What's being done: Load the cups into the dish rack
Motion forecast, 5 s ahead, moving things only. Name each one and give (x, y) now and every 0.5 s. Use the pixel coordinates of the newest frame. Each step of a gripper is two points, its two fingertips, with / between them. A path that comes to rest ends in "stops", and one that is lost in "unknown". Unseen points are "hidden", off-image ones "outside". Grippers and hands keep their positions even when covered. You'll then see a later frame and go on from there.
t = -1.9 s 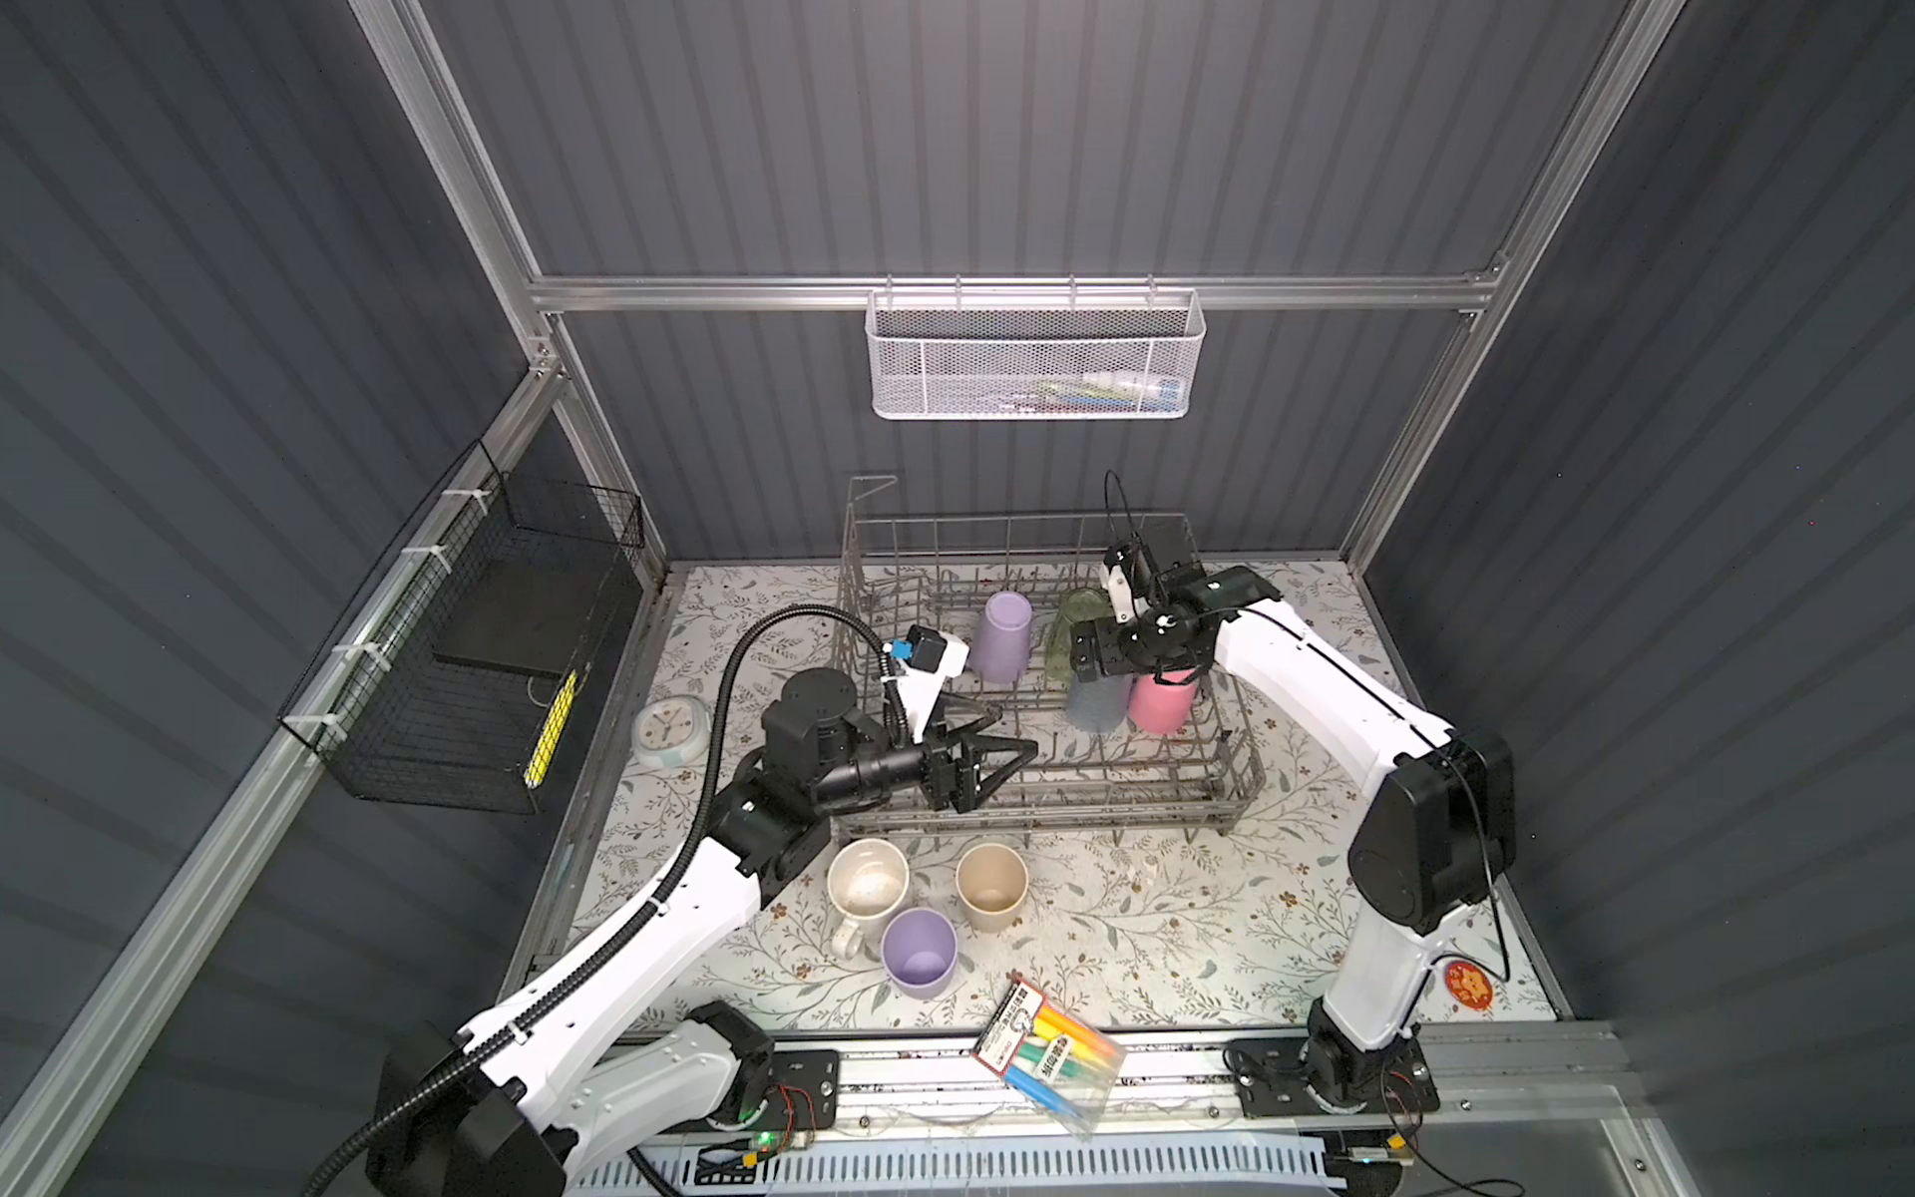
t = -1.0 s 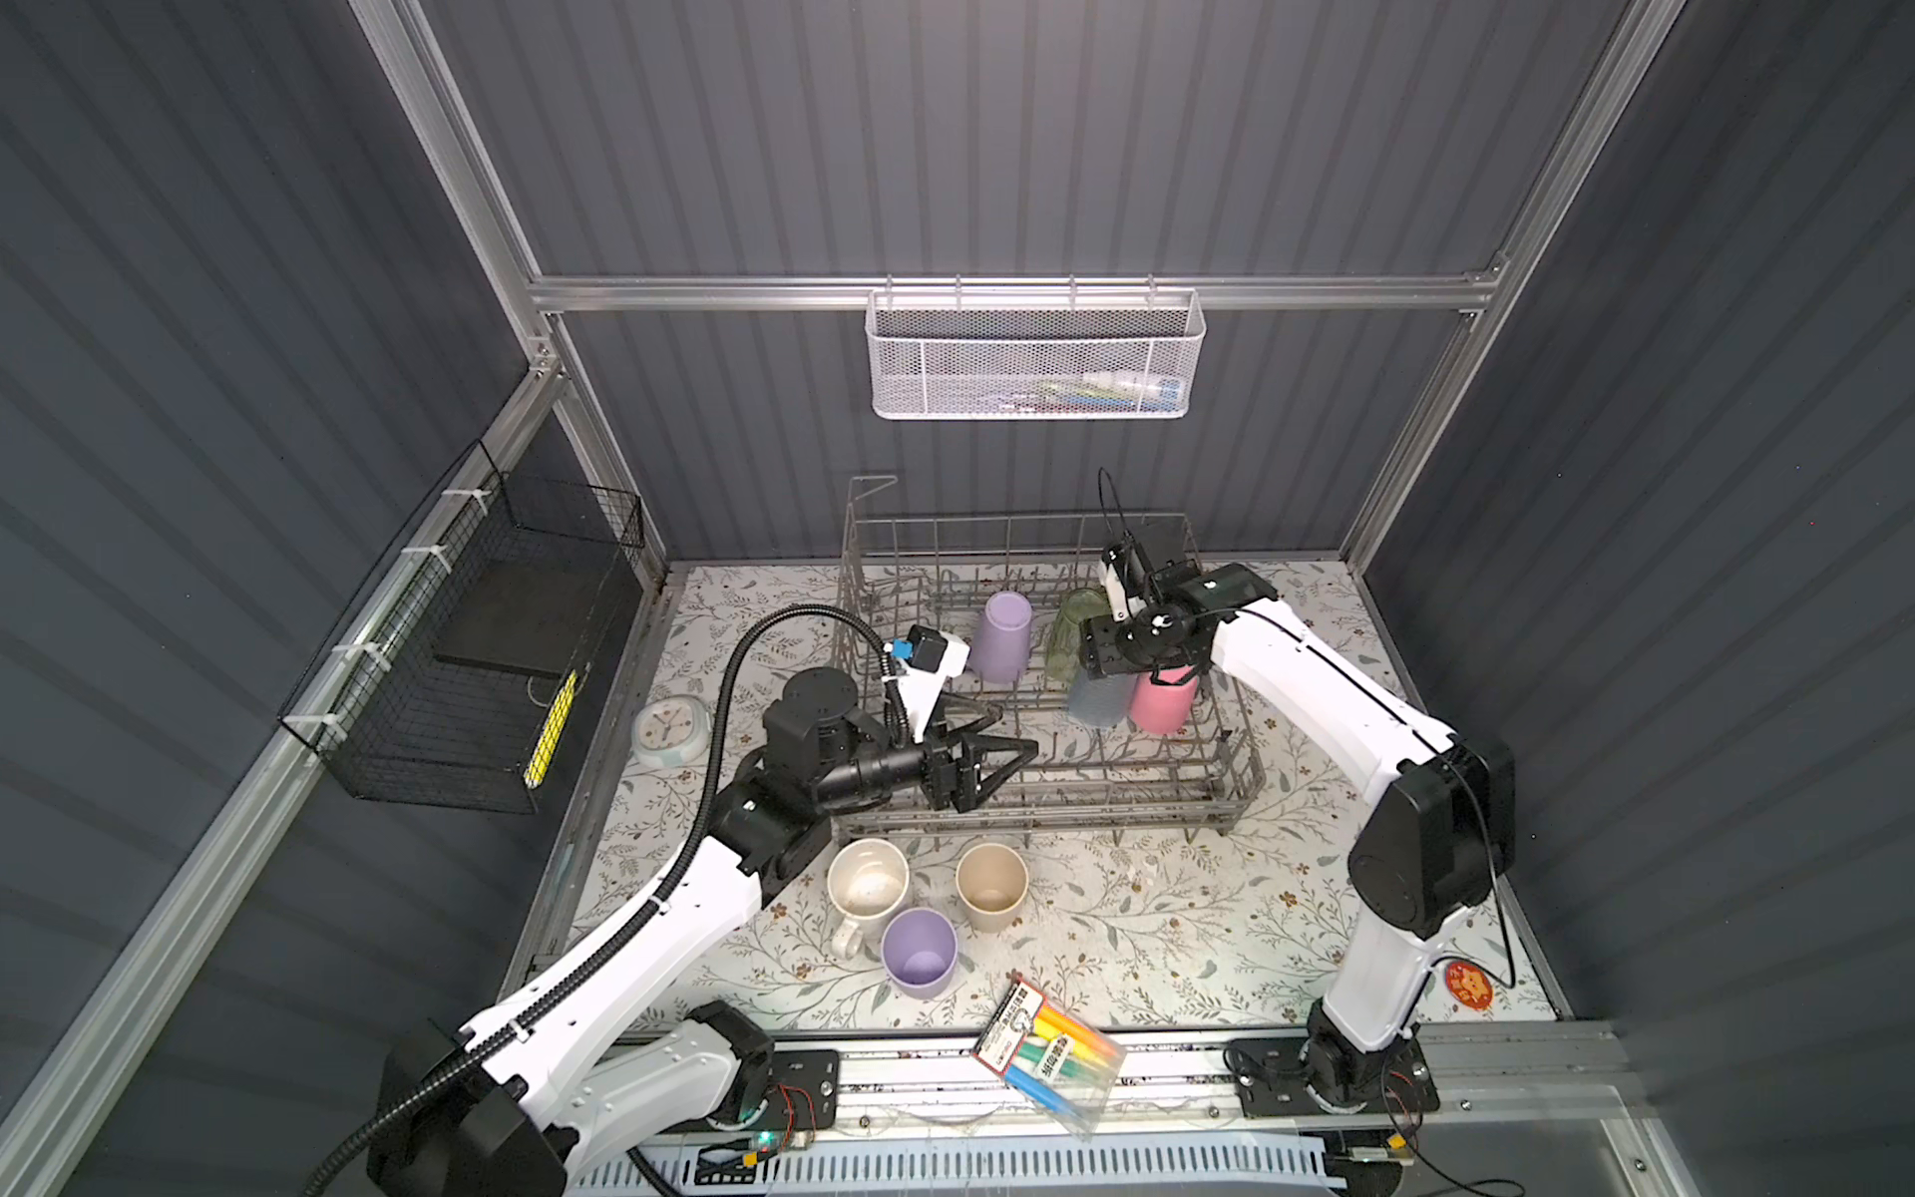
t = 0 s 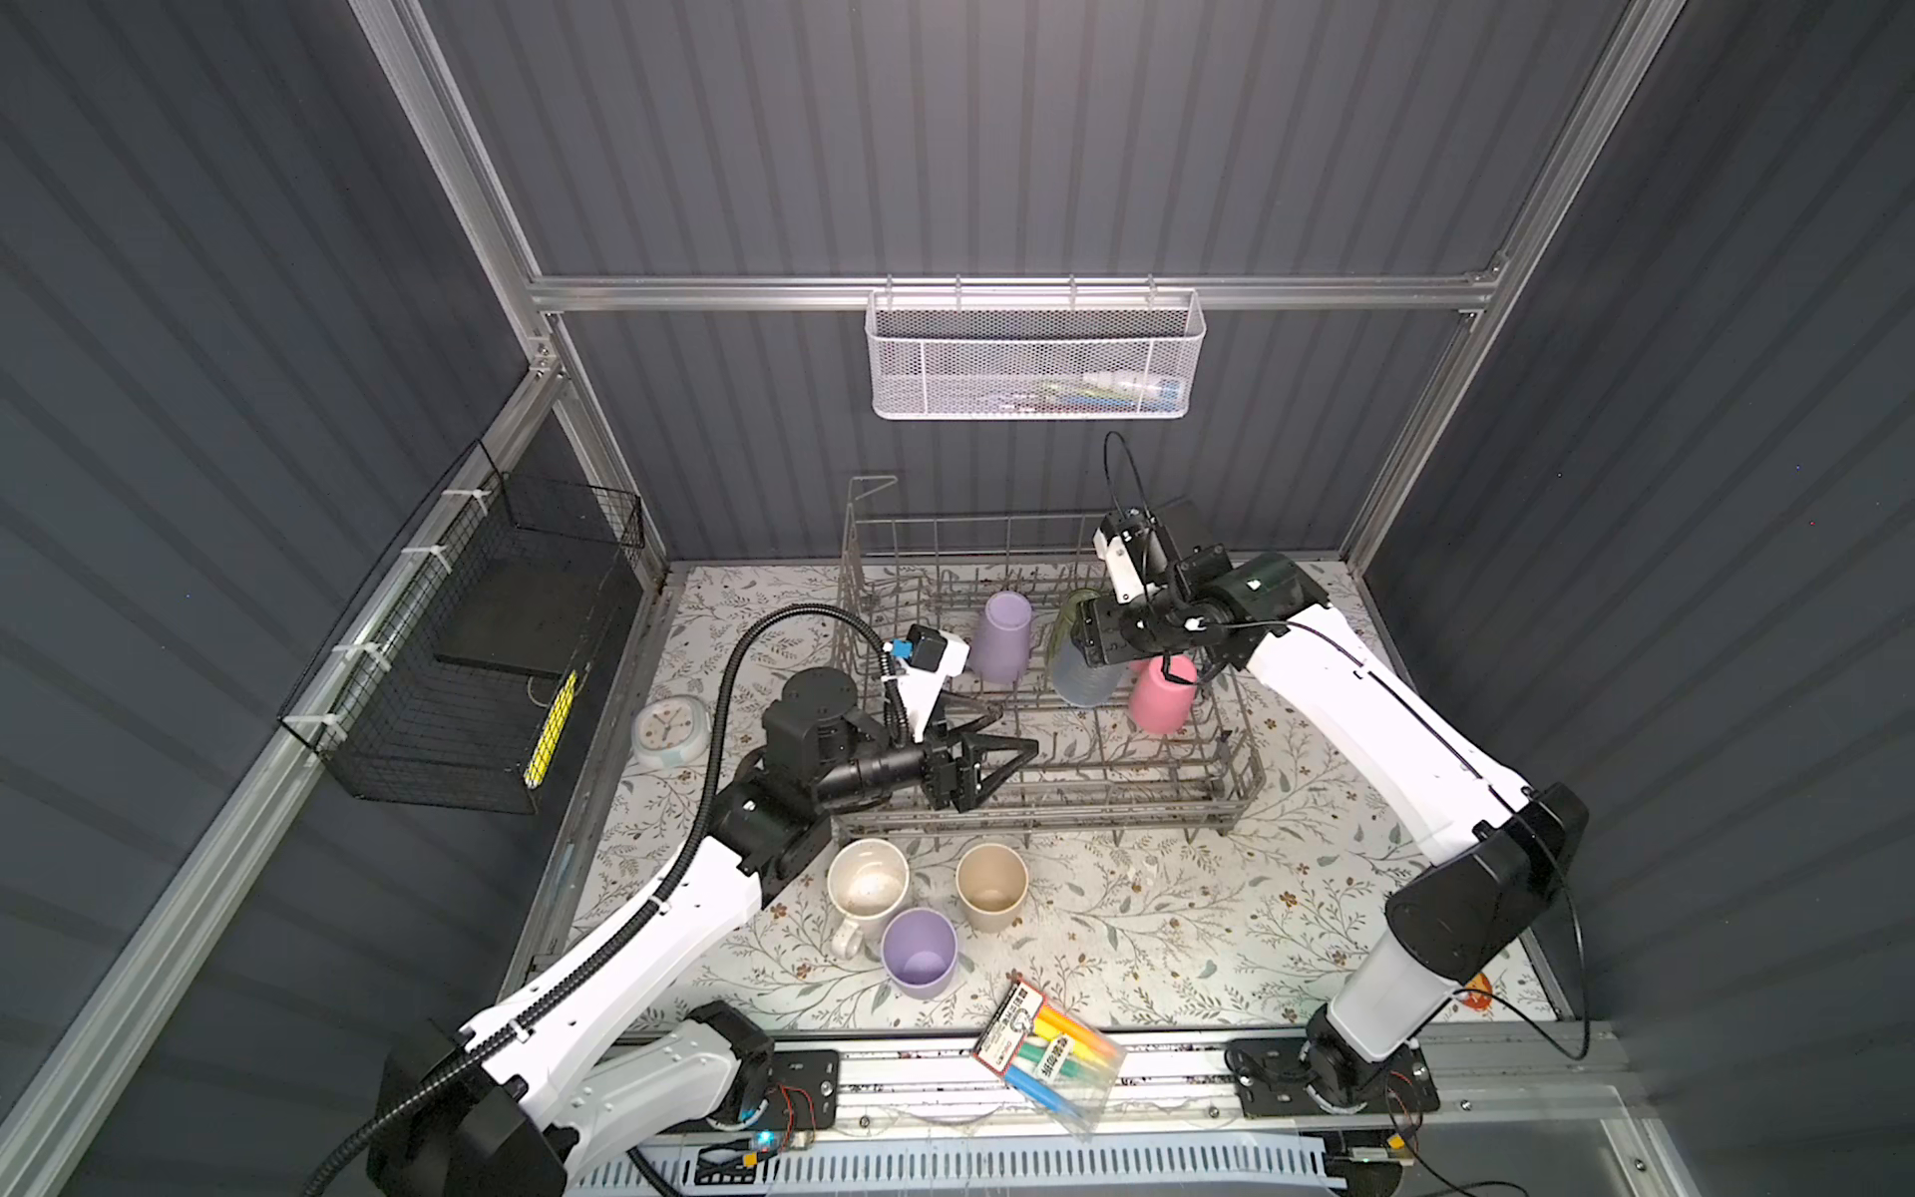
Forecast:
left gripper: (1038, 748)/(1008, 712) (1038, 748)/(1008, 712) (1038, 748)/(1008, 712) (1038, 748)/(1008, 712) (1038, 748)/(1008, 712) (1037, 749)/(1007, 713) (1036, 751)/(1006, 715) (1041, 763)/(1008, 732) (1068, 808)/(1038, 784) (1074, 892)/(1044, 874) (1053, 908)/(1025, 887)
right gripper: (1083, 658)/(1080, 625) (1069, 656)/(1063, 625) (1058, 657)/(1056, 627) (1053, 661)/(1056, 631) (1051, 664)/(1056, 634) (1051, 666)/(1059, 632) (1053, 667)/(1062, 629) (1077, 667)/(1074, 630) (1152, 727)/(1146, 697) (1191, 757)/(1182, 730) (1211, 755)/(1203, 730)

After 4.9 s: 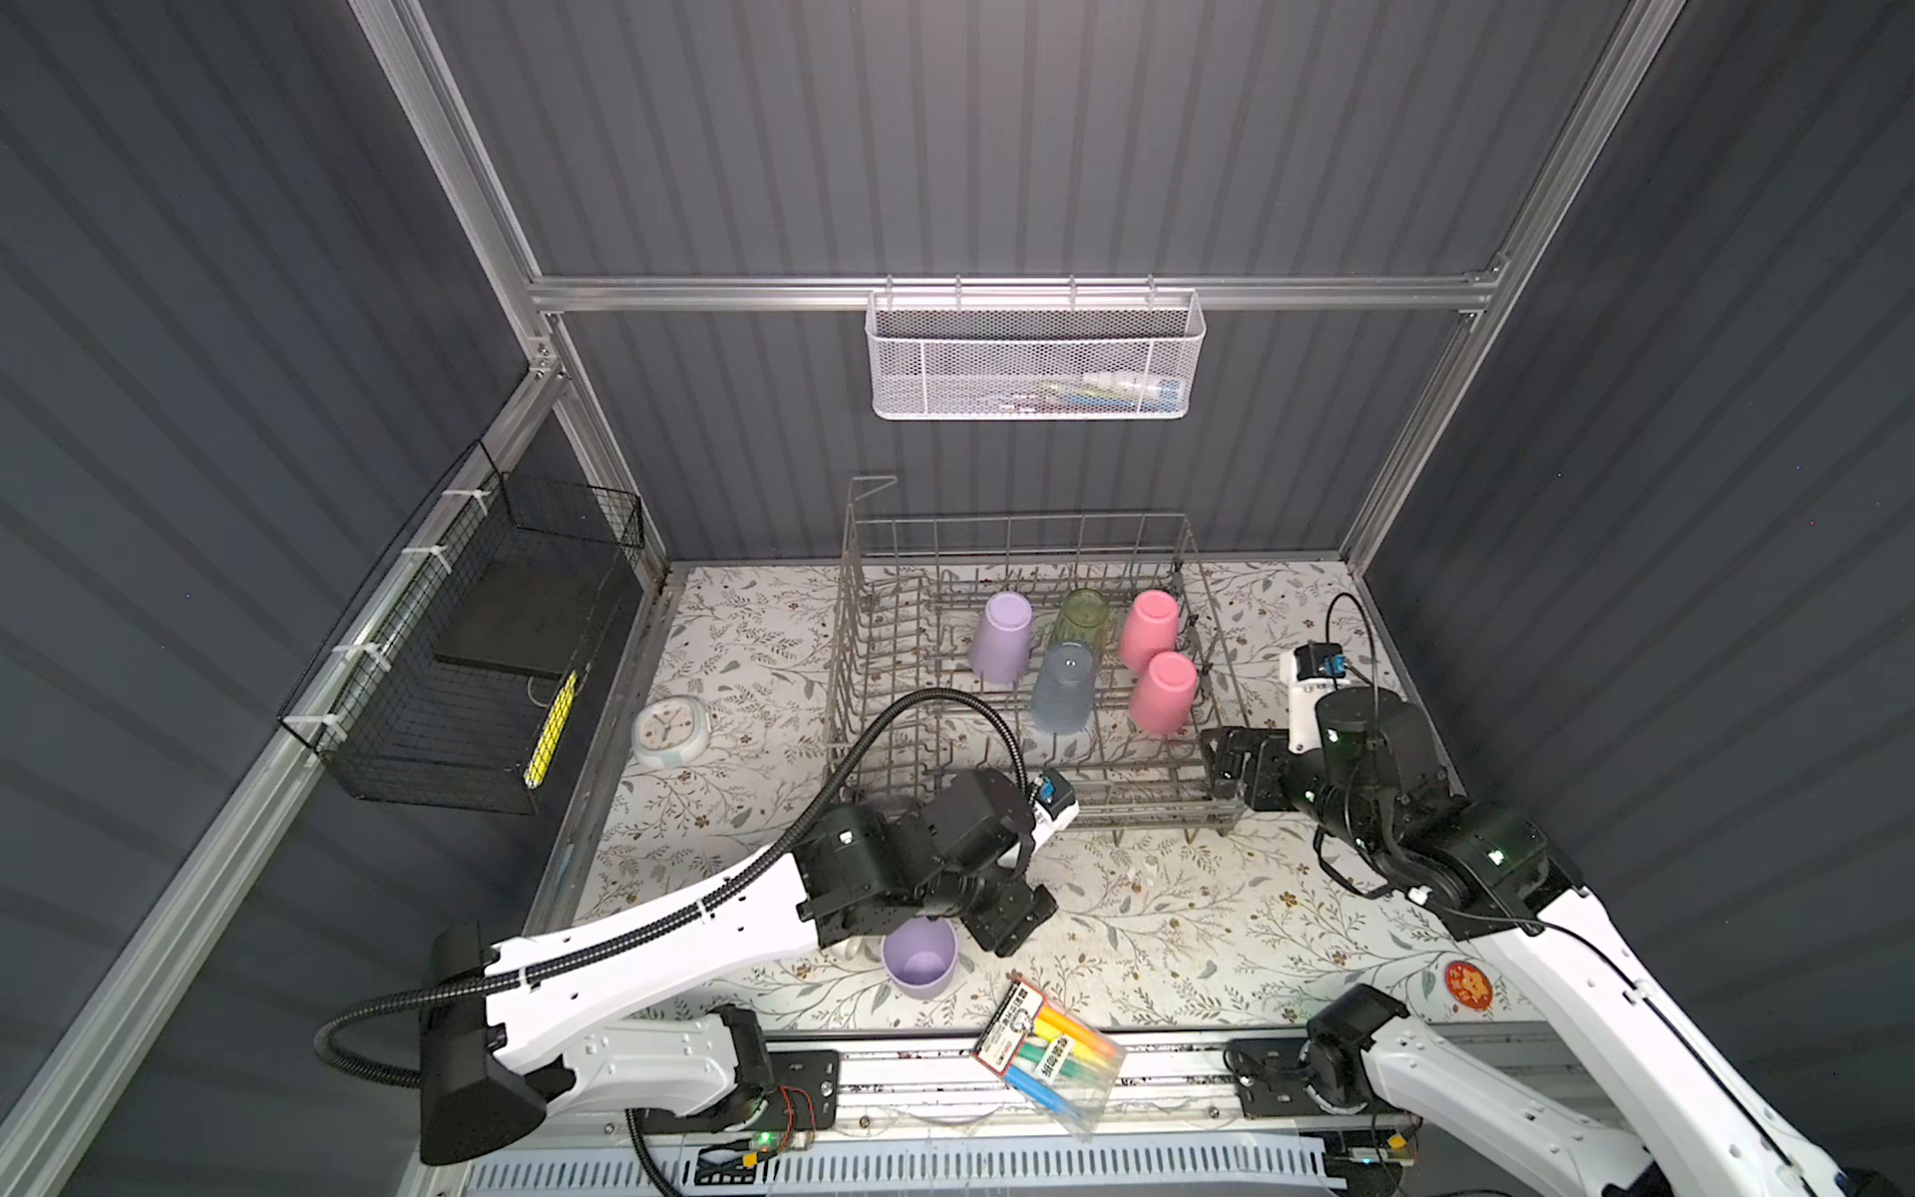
beige cup: hidden hidden hidden hidden hidden hidden (1111, 799) (1123, 760) (1136, 751) stops
left gripper: (1053, 907)/(1026, 886) (1053, 913)/(1017, 892) (1047, 910)/(1008, 889) (1039, 904)/(1008, 889) (1036, 900)/(1015, 888) (1090, 888)/(1070, 872) (1110, 828)/(1092, 805) (1108, 783)/(1092, 766) (1121, 771)/(1103, 756) (1126, 770)/(1106, 751) (1127, 771)/(1102, 740)
right gripper: (1209, 757)/(1200, 733) (1227, 739)/(1224, 709) (1221, 745)/(1215, 715) (1217, 748)/(1211, 718) (1214, 751)/(1207, 721) (1195, 754)/(1183, 725) (1160, 756)/(1158, 730) (1150, 743)/(1162, 727) stops

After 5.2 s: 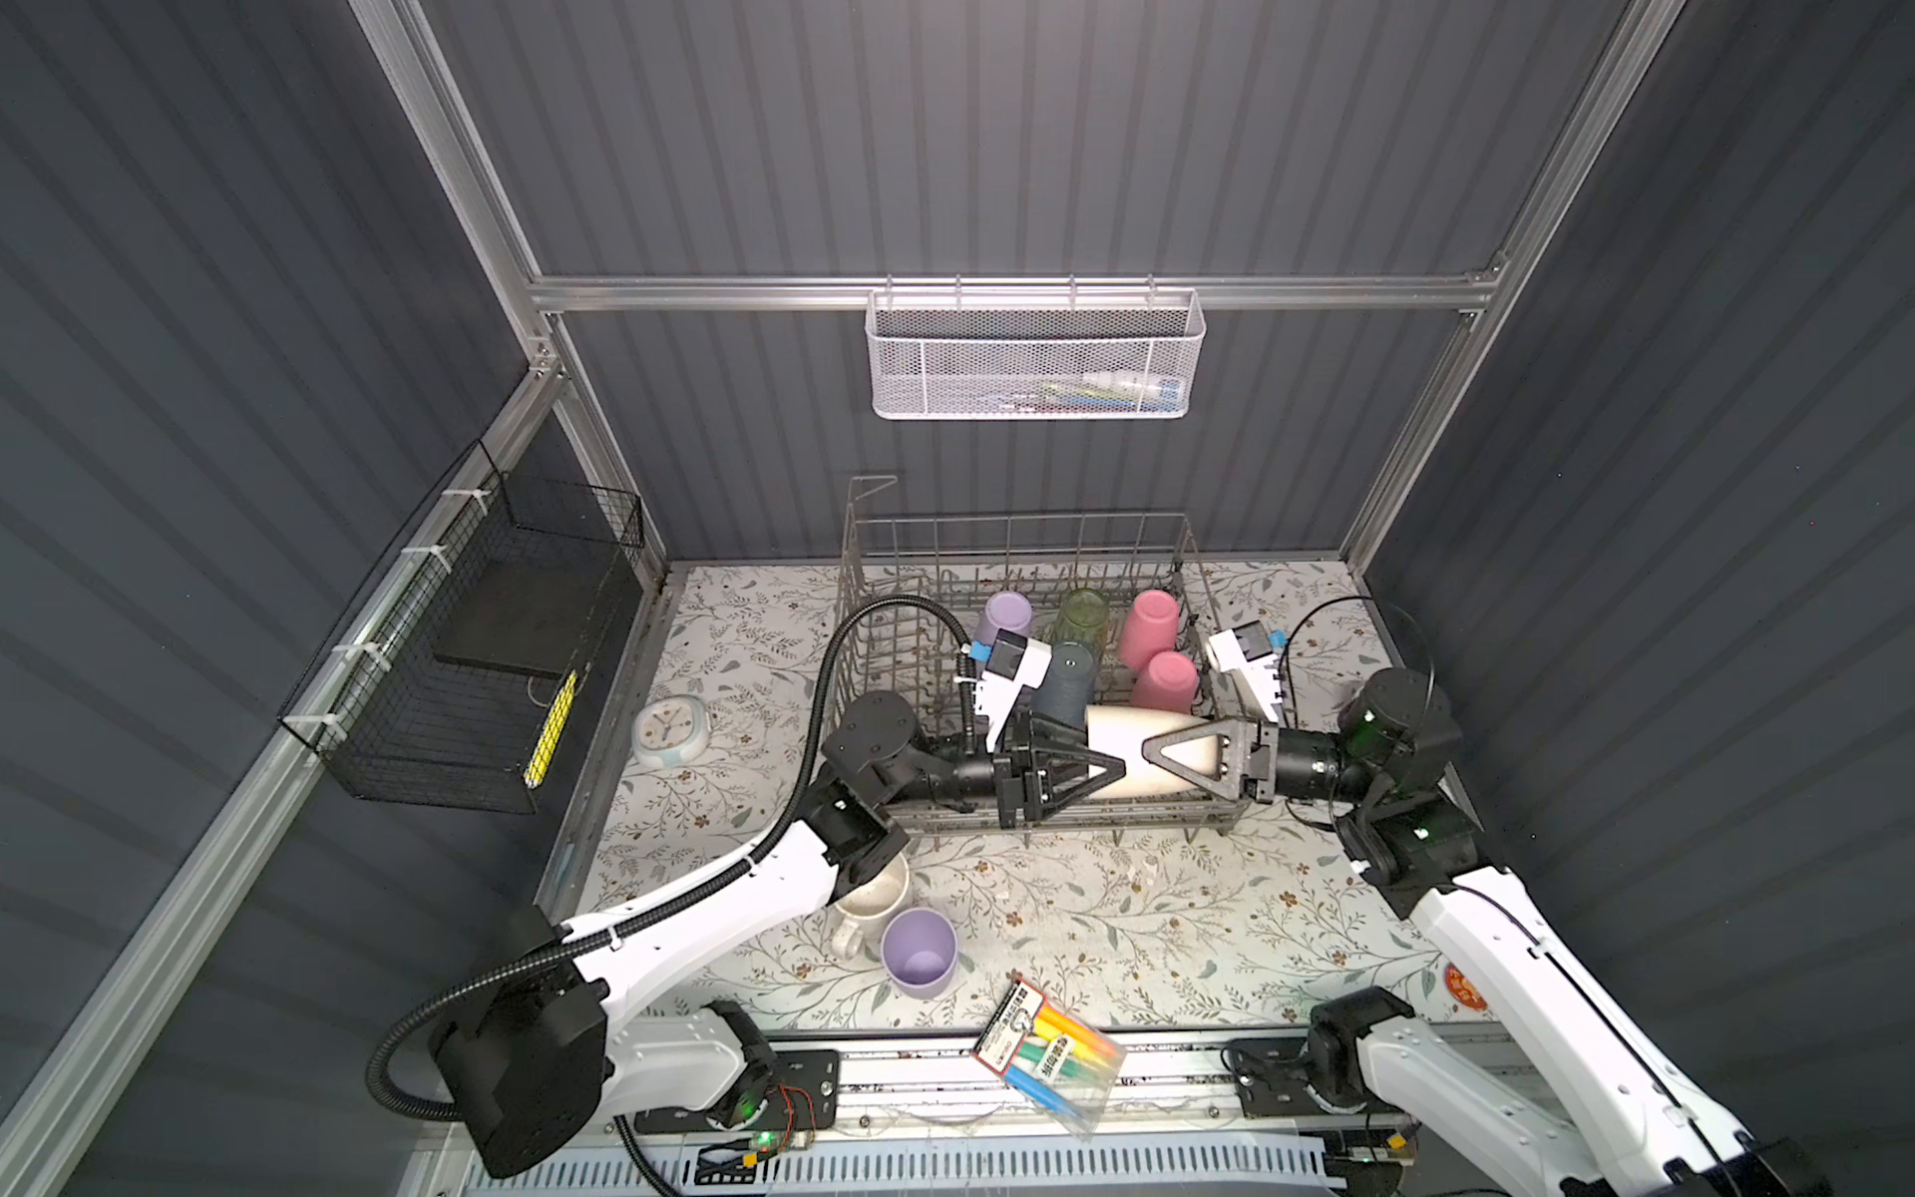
beige cup: (1149, 751) (1191, 709) (1203, 738) (1193, 734) (1183, 732) (1172, 739) stops
left gripper: (1128, 772)/(1101, 736) (1071, 769)/(1044, 727) (1062, 780)/(1034, 739) (1060, 787)/(1032, 746) (1059, 793)/(1029, 751) (1059, 793)/(1029, 751) (1059, 793)/(1029, 751) (1059, 794)/(1029, 752) (1058, 798)/(1028, 756) (1047, 801)/(1014, 767) (965, 798)/(942, 772)
right gripper: (1140, 748)/(1155, 727) (1179, 700)/(1191, 685) (1186, 726)/(1199, 705) (1172, 723)/(1186, 701) (1158, 723)/(1174, 699) (1147, 728)/(1165, 704) (1142, 730)/(1160, 705) (1146, 730)/(1160, 699) (1166, 727)/(1170, 691) (1199, 715)/(1195, 683) (1127, 801)/(1133, 770)

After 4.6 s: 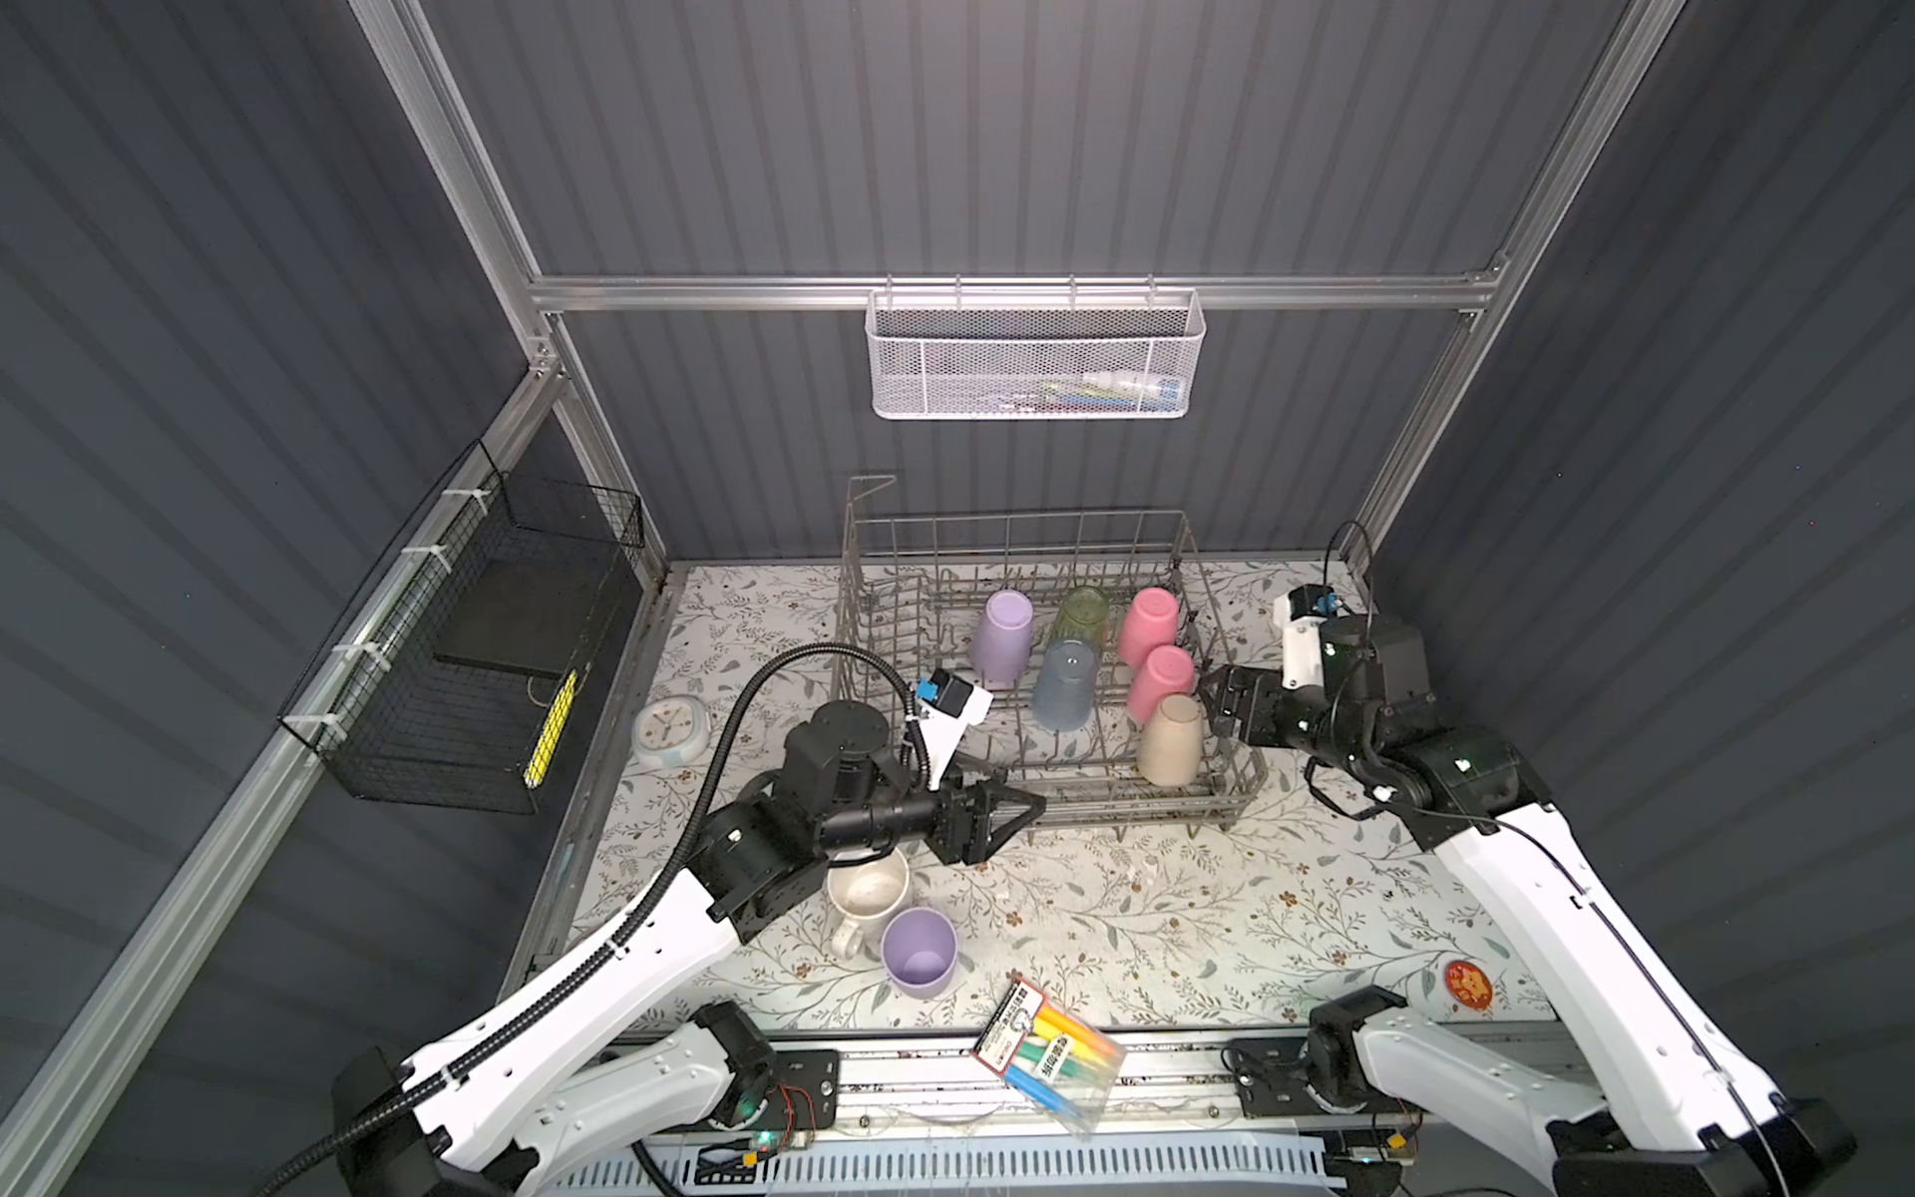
purple cup: (919, 955) (919, 955) (919, 955) (919, 955) hidden hidden hidden (987, 857) (1034, 791) (1043, 776) (1044, 770)
left gripper: (1044, 802)/(1011, 769) (945, 797)/(925, 772) (849, 791)/(840, 774) (811, 774)/(802, 758) (807, 767)/(798, 749) (808, 763)/(802, 745) (838, 757)/(834, 736) (904, 744)/(871, 726) (1007, 753)/(943, 730) (1051, 780)/(996, 736) (1057, 789)/(1011, 737)
right gripper: (1206, 712)/(1200, 682) (1107, 824)/(1116, 792) (1007, 935)/(1031, 901) (929, 994)/(949, 955) (908, 1000)/(926, 966) (913, 994)/(925, 973) (944, 962)/(954, 941) (1004, 886)/(1011, 865) (1057, 806)/(1065, 786) (1072, 783)/(1081, 767) (1077, 776)/(1086, 761)

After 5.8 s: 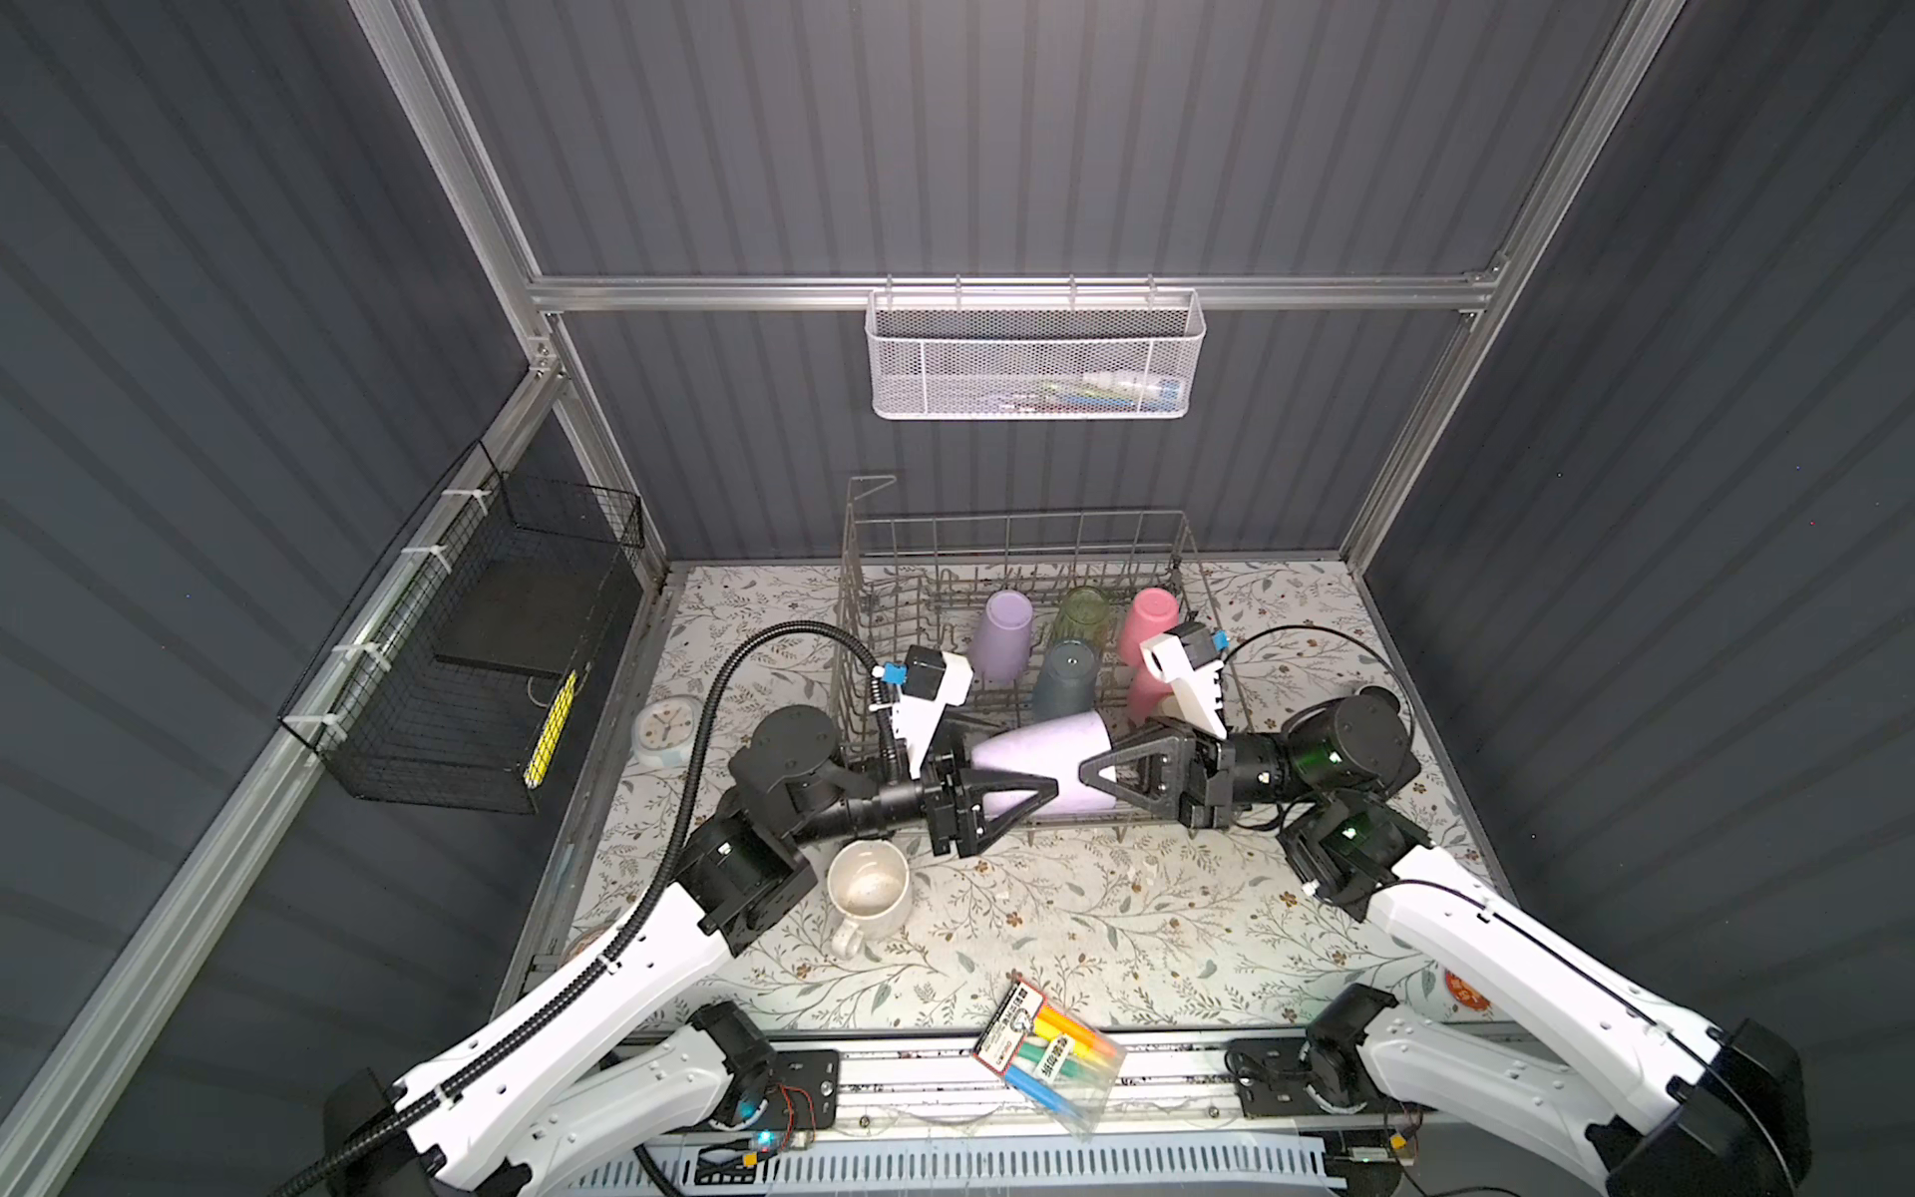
purple cup: (1044, 766) (1051, 770) (1041, 742) (1031, 660) hidden (981, 649) (978, 652) (972, 661) (968, 672) (963, 682) (961, 688)
left gripper: (1059, 787)/(1017, 739) (1066, 787)/(1039, 743) (1056, 757)/(1029, 715) (1048, 673)/(1016, 641) (994, 634)/(957, 616) (1008, 646)/(954, 640) (1005, 649)/(952, 643) (1000, 658)/(945, 652) (997, 669)/(941, 663) (994, 679)/(937, 673) (971, 650)/(919, 641)
right gripper: (1077, 772)/(1086, 757) (1093, 764)/(1106, 746) (1143, 736)/(1158, 718) (1196, 741)/(1208, 726) (1203, 751)/(1218, 733) stops

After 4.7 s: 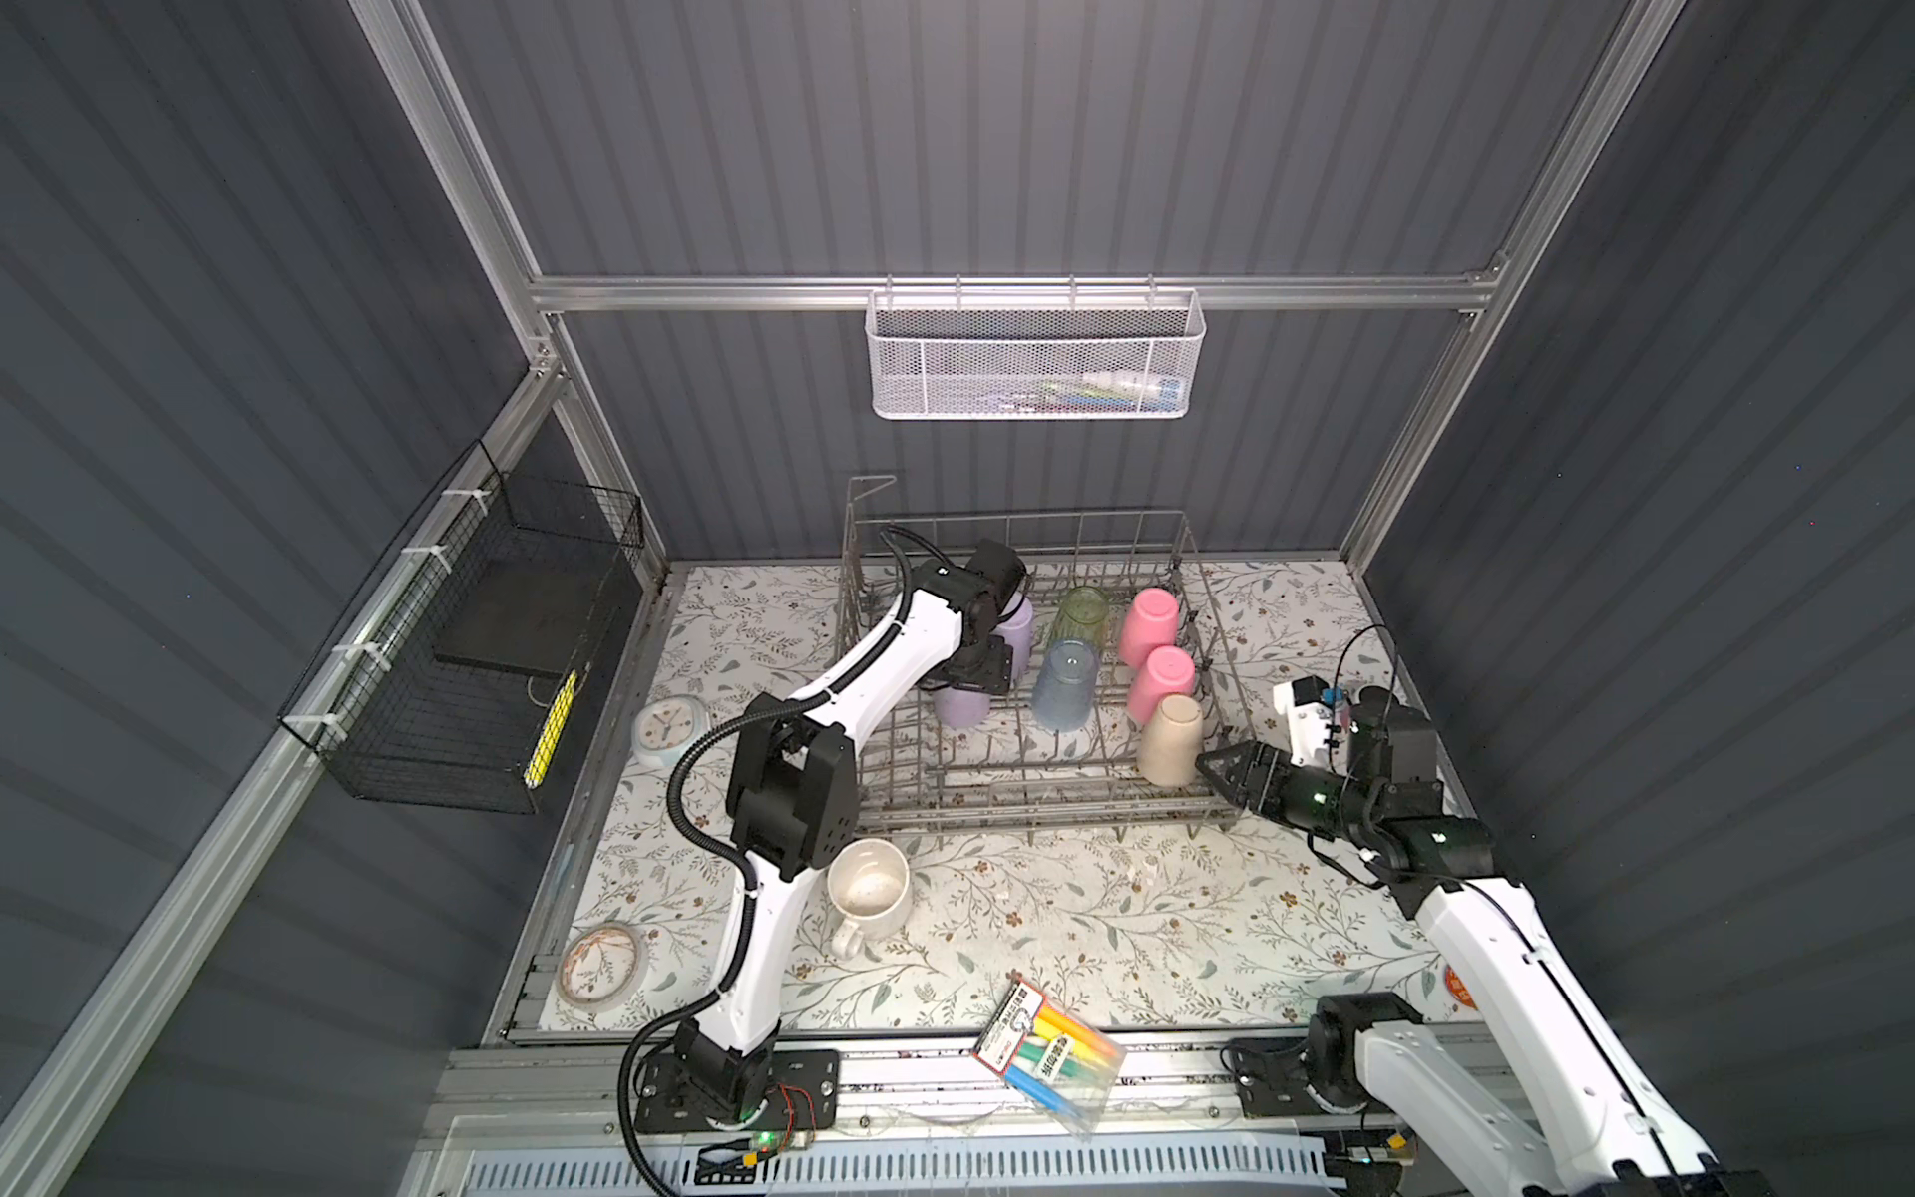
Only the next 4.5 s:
left gripper: (996, 682)/(930, 673) (954, 629)/(911, 620) (923, 684)/(906, 659) (909, 827)/(885, 804) (916, 877)/(885, 859) (920, 885)/(887, 868) (921, 887)/(888, 871) stops
right gripper: (1197, 763)/(1212, 745) (1193, 761)/(1208, 743) (1186, 753)/(1201, 735) (1175, 727)/(1193, 712) (1175, 726)/(1193, 711) (1175, 732)/(1193, 716) stops

